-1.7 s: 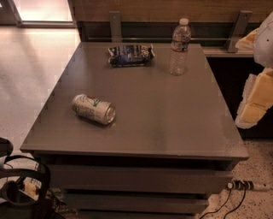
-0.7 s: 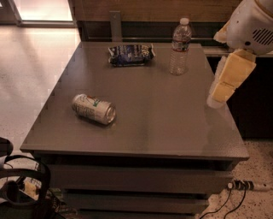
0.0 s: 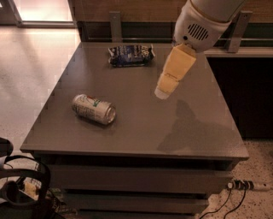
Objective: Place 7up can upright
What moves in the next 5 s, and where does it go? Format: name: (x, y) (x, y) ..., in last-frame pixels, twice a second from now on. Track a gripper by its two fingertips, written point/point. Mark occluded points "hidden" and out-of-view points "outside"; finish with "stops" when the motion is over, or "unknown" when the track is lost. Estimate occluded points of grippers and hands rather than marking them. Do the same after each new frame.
robot gripper with yellow fingers: (161, 96)/(175, 42) (131, 96)/(150, 43) (113, 96)/(135, 46) (100, 97)/(125, 49) (87, 98)/(114, 52) (80, 107)/(112, 62) (72, 116)/(110, 72) (66, 123)/(109, 81) (66, 127)/(109, 86) (69, 129)/(111, 92) (79, 126)/(107, 98)

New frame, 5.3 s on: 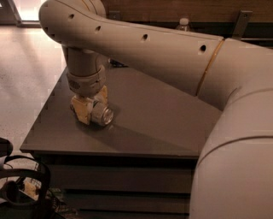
silver 7up can: (92, 110) (91, 110) (91, 103) (93, 93) (97, 88) (102, 87) (107, 86) (107, 87) (106, 89) (106, 86) (104, 83)
robot gripper with yellow fingers: (86, 123)/(103, 103) (85, 123)/(102, 103) (85, 116)/(101, 97) (86, 106)/(100, 87) (90, 102)/(101, 83) (94, 100)/(104, 81) (99, 99)/(107, 80) (99, 100)/(106, 81) (98, 101)/(105, 82) (97, 98)/(105, 79) (94, 94)/(104, 75)

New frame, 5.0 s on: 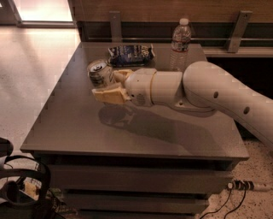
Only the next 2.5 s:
silver 7up can: (104, 83) (106, 87) (110, 91) (112, 95) stops
robot gripper with yellow fingers: (94, 94)/(104, 75) (96, 97)/(107, 78) (99, 101)/(110, 83) (102, 104)/(113, 86) stops

